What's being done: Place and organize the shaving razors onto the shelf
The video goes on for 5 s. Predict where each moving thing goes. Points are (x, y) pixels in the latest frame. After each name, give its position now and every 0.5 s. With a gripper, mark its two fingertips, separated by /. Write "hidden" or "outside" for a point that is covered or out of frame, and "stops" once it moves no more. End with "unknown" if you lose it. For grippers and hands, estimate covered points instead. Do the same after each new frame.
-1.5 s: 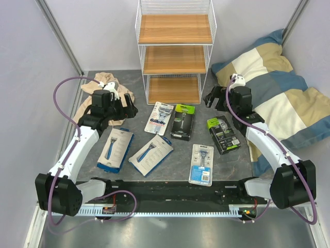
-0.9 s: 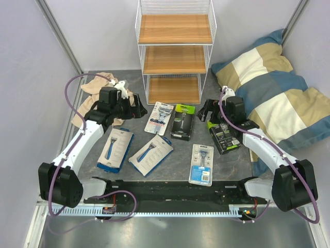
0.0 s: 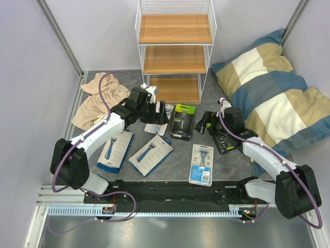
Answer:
clear razor blister pack with blue label: (201, 165) (201, 165) (201, 165) (201, 165) (201, 164) (200, 164) (199, 158) (198, 152) (196, 149) (193, 147) (188, 142)
robot's left gripper: (155, 120)/(169, 121) (164, 128)/(178, 131) (162, 128)/(176, 131) (160, 131)/(174, 134) (160, 133)/(174, 136) (163, 135)/(176, 137) (166, 136)/(179, 138) (177, 134)/(188, 135) (182, 137)/(191, 138) (190, 140)/(191, 140) (187, 136)/(188, 136)
robot's right gripper: (194, 127)/(207, 129) (199, 135)/(213, 138) (195, 148)/(210, 150) (198, 153)/(209, 154) (200, 160)/(208, 161) (200, 159)/(200, 159) (201, 156)/(201, 156) (199, 146)/(199, 146) (196, 143)/(196, 143) (195, 142)/(195, 142) (189, 137)/(202, 138)

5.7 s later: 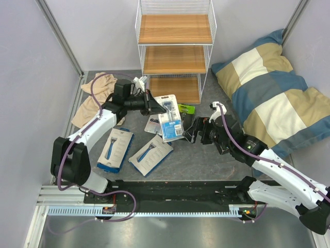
clear razor blister pack with blue label: (170, 118) (166, 114) (166, 115) (167, 116) (168, 117) (169, 120) (168, 116) (160, 99) (159, 68) (161, 35) (159, 22)
robot's left gripper: (166, 111)/(166, 111) (162, 107)/(162, 107) (163, 108)/(163, 108) (163, 110)/(163, 110) (162, 111)/(163, 110) (155, 105)/(161, 104) (130, 102)/(142, 101) (123, 105)/(136, 104) (122, 105)/(136, 104) (123, 107)/(136, 105) (124, 108)/(137, 107)
robot's right gripper: (184, 133)/(198, 133) (172, 134)/(183, 133) (170, 133)/(181, 133) (173, 133)/(178, 133) (175, 133)/(176, 133) (176, 135)/(178, 135) (176, 134)/(178, 134) (170, 118)/(171, 117) (166, 86)/(168, 86) (167, 54)/(169, 55) (162, 39)/(164, 40)

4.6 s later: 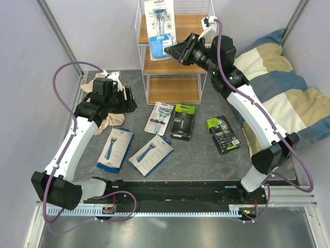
clear razor blister pack with blue label: (161, 29) (158, 21) (156, 27) (155, 32) (155, 32) (155, 32) (156, 31) (157, 29) stops
robot's left gripper: (124, 107)/(136, 106) (124, 108)/(137, 107) (124, 110)/(137, 109) (124, 110)/(137, 109) (139, 85)/(140, 85) (160, 63)/(160, 63) (164, 50)/(164, 50) (161, 44)/(161, 44) (163, 45)/(163, 45) (157, 68)/(164, 69) (152, 93)/(163, 95)
robot's right gripper: (167, 49)/(168, 49) (162, 37)/(164, 38) (161, 37)/(163, 38) (159, 33)/(164, 38) (159, 33)/(165, 39) (159, 33)/(165, 39) (159, 34)/(165, 40) (162, 38)/(168, 44) (168, 42)/(174, 49) (173, 55)/(180, 60) (178, 81)/(186, 86)

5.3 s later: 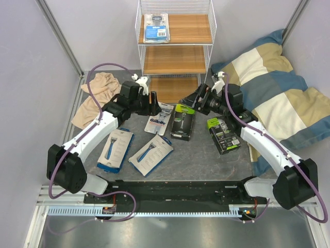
white Gillette razor blister pack: (159, 118) (159, 118) (159, 118) (161, 118) (162, 117) (154, 113) (141, 116) (140, 131) (150, 141) (157, 145) (151, 139)
white and blue razor box: (151, 156) (151, 156) (151, 156) (151, 156) (151, 156) (151, 156) (151, 156) (151, 156) (153, 158) (160, 164) (160, 164)
robot's left gripper: (150, 109)/(161, 110) (146, 120)/(157, 119) (145, 123)/(154, 121) (154, 124)/(156, 124) (154, 123)/(154, 123) (146, 119)/(146, 119) (130, 119)/(130, 119) (137, 129)/(137, 129) (150, 137)/(150, 137) (158, 142)/(163, 146) (159, 139)/(170, 147)
robot's right gripper: (180, 101)/(190, 106) (180, 123)/(191, 127) (180, 129)/(191, 133) (181, 129)/(191, 133) (181, 130)/(192, 134) (181, 130)/(192, 133) (181, 130)/(192, 134) (181, 132)/(192, 136) (181, 134)/(192, 137) (182, 135)/(193, 139) (183, 137)/(194, 140)

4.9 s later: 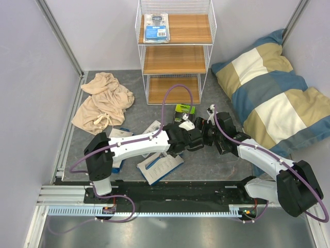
white Gillette razor blister pack: (151, 138) (151, 141) (151, 141) (151, 141) (151, 140) (151, 140) (149, 138) (148, 127) stops
robot's left gripper: (159, 141)/(169, 149) (154, 125)/(166, 130) (153, 124)/(162, 127) (152, 130)/(159, 132) (153, 133)/(159, 134) (154, 133)/(158, 134) (153, 132)/(157, 133) (149, 121)/(152, 122) (152, 108)/(152, 108) (147, 120)/(158, 121) (150, 122)/(157, 123)
robot's right gripper: (183, 136)/(194, 140) (183, 137)/(195, 141) (183, 138)/(195, 141) (183, 138)/(195, 141) (183, 138)/(195, 141) (183, 138)/(195, 141) (183, 137)/(195, 141) (181, 131)/(192, 134) (170, 130)/(182, 130) stops

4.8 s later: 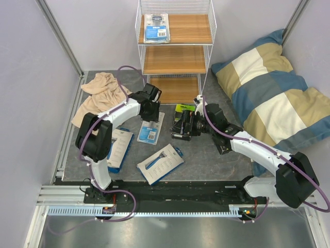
white Gillette razor blister pack: (151, 128) (151, 127) (150, 125) (152, 118) (156, 118) (159, 119) (164, 116) (173, 111) (171, 114) (169, 116) (167, 113)
robot's left gripper: (150, 121)/(157, 121) (150, 123)/(155, 124) (151, 123)/(153, 123) (152, 113)/(154, 113) (156, 114)/(158, 114) (160, 116)/(161, 116) (156, 115)/(165, 114) (151, 106)/(159, 105) (159, 108)/(164, 109) (163, 110)/(163, 110) (157, 103)/(157, 103)
robot's right gripper: (171, 130)/(182, 130) (171, 131)/(182, 132) (171, 131)/(182, 132) (171, 131)/(182, 132) (161, 134)/(172, 134) (156, 130)/(165, 132) (161, 128)/(164, 128) (172, 122)/(175, 122) (170, 128)/(172, 127) (169, 130)/(173, 128) (172, 130)/(180, 128)

